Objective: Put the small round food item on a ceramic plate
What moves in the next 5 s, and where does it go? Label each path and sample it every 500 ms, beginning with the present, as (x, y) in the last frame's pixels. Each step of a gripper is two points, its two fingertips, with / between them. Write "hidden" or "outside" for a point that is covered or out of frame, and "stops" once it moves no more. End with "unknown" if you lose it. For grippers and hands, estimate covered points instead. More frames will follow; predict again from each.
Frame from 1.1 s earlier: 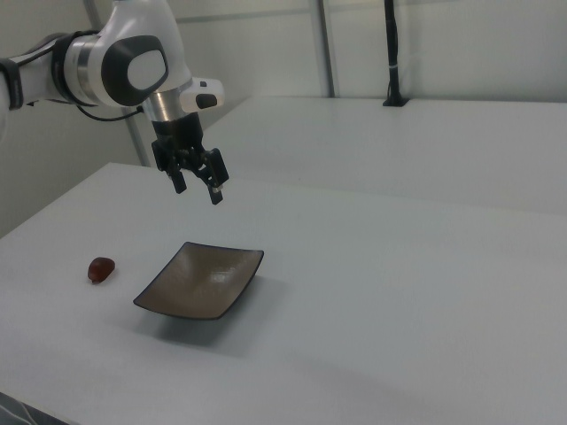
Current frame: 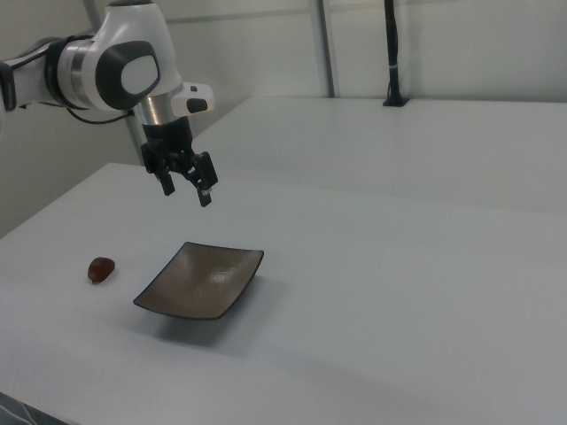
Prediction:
small round reddish-brown food item: (101, 270) (101, 270) (101, 270) (101, 270) (101, 269) (101, 267) (109, 261) (145, 239) (172, 244) (195, 265) (213, 282)
gripper: (207, 205)/(174, 195) (171, 197)/(138, 187) (140, 218)/(109, 208) (120, 252)/(89, 247) (115, 265)/(86, 263) (107, 264)/(102, 263) (104, 259)/(102, 259) (139, 233)/(136, 233) (182, 228)/(178, 228) (202, 255)/(194, 256) (216, 254)/(182, 258)

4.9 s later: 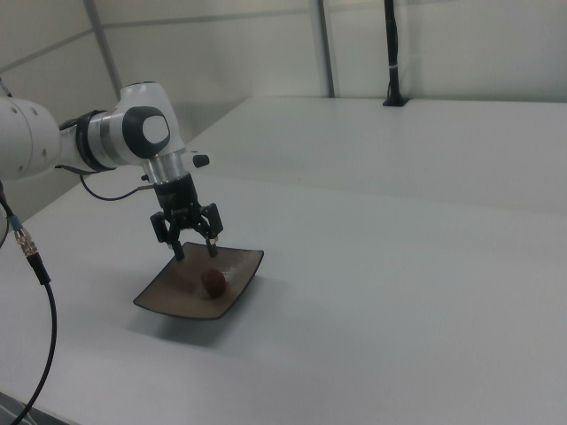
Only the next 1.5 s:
gripper: (214, 256)/(186, 260) (209, 233)/(173, 235) (200, 201)/(163, 195) (201, 197)/(164, 189)

